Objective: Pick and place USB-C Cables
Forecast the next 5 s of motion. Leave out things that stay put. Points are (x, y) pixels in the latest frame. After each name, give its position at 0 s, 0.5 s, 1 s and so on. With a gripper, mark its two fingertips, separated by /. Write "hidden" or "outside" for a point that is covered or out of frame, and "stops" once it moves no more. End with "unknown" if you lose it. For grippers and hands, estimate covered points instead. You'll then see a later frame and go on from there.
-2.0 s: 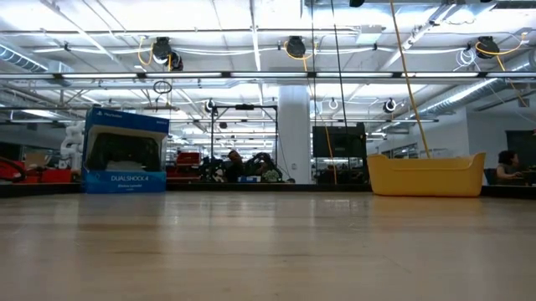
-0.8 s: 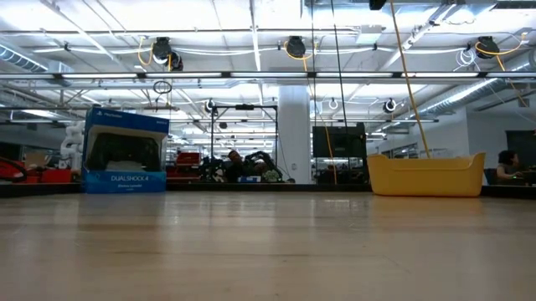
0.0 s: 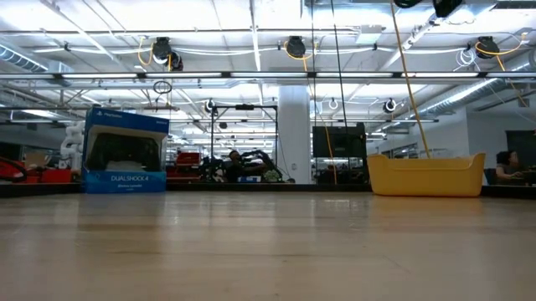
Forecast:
coiled black USB-C cable: hidden hidden hidden hidden hidden hidden (400, 12) (409, 63) (407, 94) (420, 129) (423, 146)
robot's right gripper: outside outside outside outside outside outside outside (416, 67)/(416, 67) (416, 94)/(416, 94) (437, 124)/(437, 124) (441, 147)/(441, 147)

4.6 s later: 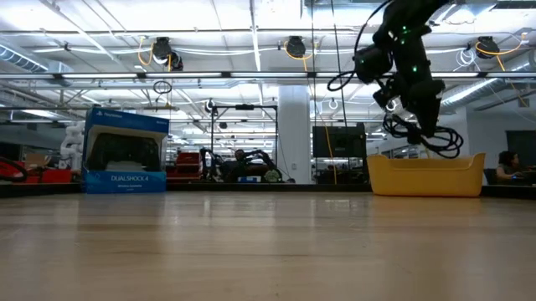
coiled black USB-C cable: (424, 136) (423, 148) (423, 160) (423, 171) stops
robot's left gripper: outside outside outside outside outside outside outside outside (173, 10)/(171, 4) (171, 24)/(169, 18) (172, 23)/(170, 17)
robot's right gripper: (434, 131)/(434, 131) (440, 149)/(440, 149) (437, 151)/(436, 150) (425, 125)/(425, 124) (418, 82)/(419, 85) (405, 83)/(405, 84) (401, 36)/(401, 36) (396, 33)/(396, 33) (396, 52)/(396, 52) (412, 55)/(412, 55) (417, 61)/(417, 61)

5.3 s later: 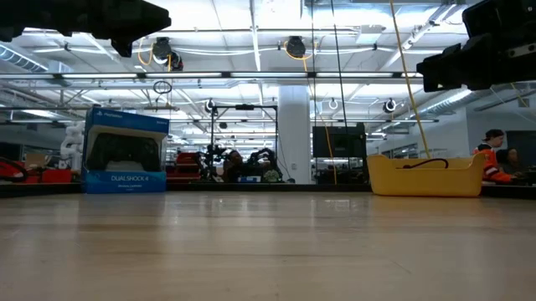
robot's left gripper: (172, 20)/(170, 14) (172, 20)/(170, 14) (172, 20)/(170, 14) (172, 20)/(170, 14) (172, 10)/(169, 4) (163, 0)/outside (137, 16)/(137, 15) (125, 21)/(125, 20) (120, 33)/(119, 33) (119, 38)/(119, 38) (119, 34)/(118, 34)
robot's right gripper: (417, 58)/(417, 58) (416, 52)/(416, 52) (416, 47)/(416, 47) (425, 49)/(425, 49) (427, 56)/(427, 56) (430, 65)/(430, 65) stops

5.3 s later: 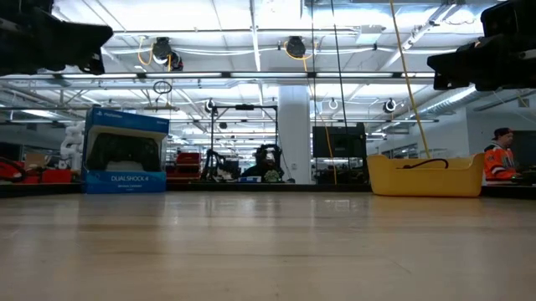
robot's left gripper: (110, 32)/(110, 32) (125, 57)/(124, 56) (127, 67)/(125, 66) stops

